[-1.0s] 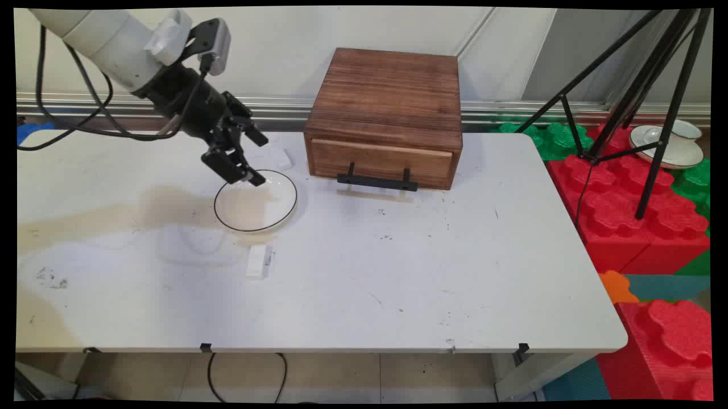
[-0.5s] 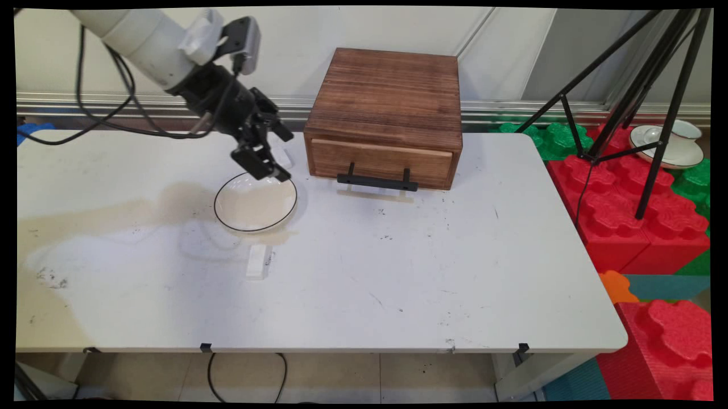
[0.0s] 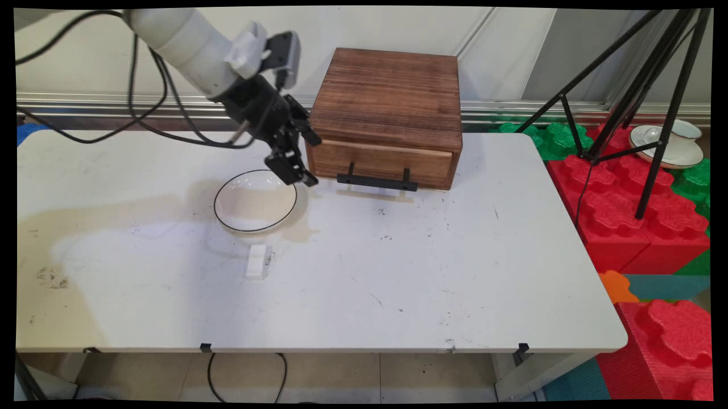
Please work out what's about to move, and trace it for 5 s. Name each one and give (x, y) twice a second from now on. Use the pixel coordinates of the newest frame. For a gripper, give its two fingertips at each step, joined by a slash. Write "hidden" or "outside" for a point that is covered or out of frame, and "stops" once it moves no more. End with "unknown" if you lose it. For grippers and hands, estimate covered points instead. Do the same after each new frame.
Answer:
wooden drawer with black handle: (386, 126) (386, 126) (386, 126) (386, 126) (386, 126) (386, 126) (386, 126) (386, 128) (385, 134) (384, 140) (383, 149)
black robot gripper: (313, 183)/(317, 142) (329, 191)/(334, 151) (346, 199)/(351, 159) (358, 204)/(363, 164) (363, 206)/(368, 167) (368, 209)/(372, 171) (370, 213)/(374, 176) (373, 218)/(376, 181) (373, 227)/(376, 189) (372, 236)/(375, 197) (371, 250)/(374, 209)

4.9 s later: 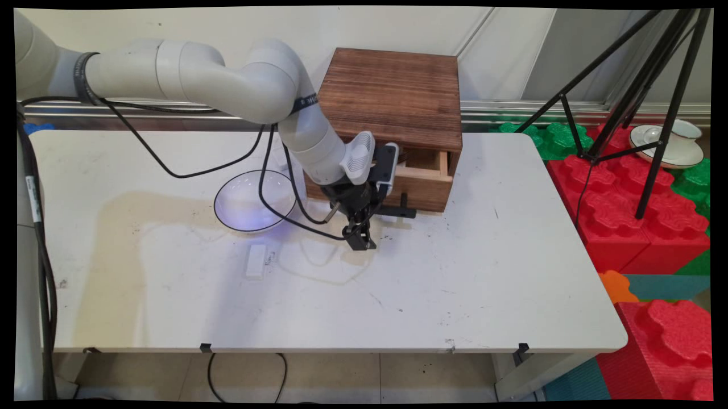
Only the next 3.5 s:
wooden drawer with black handle: (383, 148) (382, 157) (381, 167) (380, 179) (379, 190) (378, 196) (376, 203) (375, 208)
metal table knife: hidden hidden (379, 157) (378, 163) (375, 173) (374, 178) (373, 183) (372, 187)
metal fork: hidden (372, 170) (370, 180) (369, 191) (366, 202) (365, 209) (364, 215) (363, 220)
white cutlery rest: hidden (396, 145) (395, 153) (395, 162) (394, 172) (393, 177) (391, 182) (391, 186)
white cutlery rest: hidden hidden (391, 190) (391, 197) (390, 208) (389, 214) (389, 221) (388, 226)
black robot gripper: (371, 248)/(374, 207) (370, 263)/(373, 220) (368, 280)/(372, 234) (366, 298)/(370, 249) (367, 315)/(370, 265) (368, 324)/(370, 273) (370, 335)/(371, 283) (369, 342)/(370, 290)

